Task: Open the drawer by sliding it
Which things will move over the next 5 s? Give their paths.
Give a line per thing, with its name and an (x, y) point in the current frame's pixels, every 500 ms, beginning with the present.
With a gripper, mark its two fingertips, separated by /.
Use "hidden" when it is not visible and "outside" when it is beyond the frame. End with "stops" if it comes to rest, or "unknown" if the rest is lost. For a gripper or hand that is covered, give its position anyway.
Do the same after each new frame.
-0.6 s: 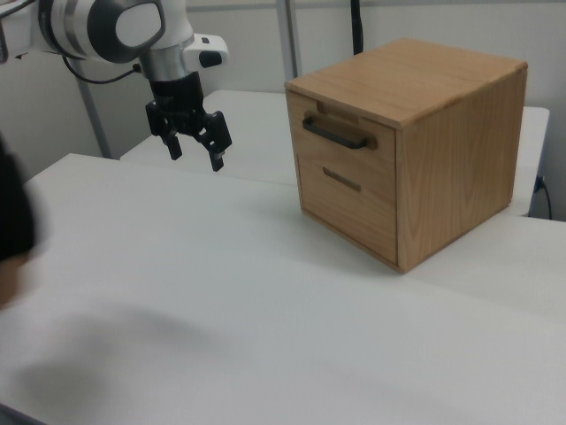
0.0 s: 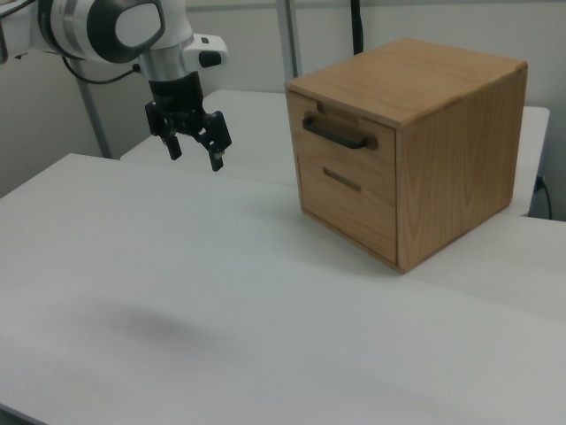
wooden drawer with black handle: (376, 135) (376, 135) (376, 135) (376, 135) (376, 135) (376, 135) (376, 135) (376, 135) (376, 135) (374, 135) (360, 142)
gripper: (218, 169)/(180, 159) (218, 169)/(180, 159) (214, 173)/(188, 155) (218, 171)/(214, 142) (243, 153)/(256, 120) (277, 138)/(291, 113) (300, 132)/(308, 115) (310, 135)/(318, 118) (318, 143)/(323, 130) (320, 139)/(323, 132) (302, 147)/(306, 140)

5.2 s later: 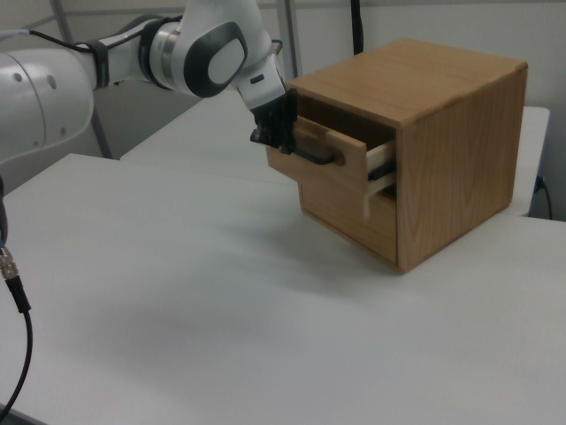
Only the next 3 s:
wooden drawer with black handle: (352, 146) (332, 155) (316, 162) (312, 163) (308, 164) stops
gripper: (289, 152)/(293, 146) (261, 164)/(265, 159) (235, 174)/(239, 169) (210, 177)/(218, 166) (211, 170)/(223, 145) (217, 164)/(211, 140) (219, 154)/(191, 138)

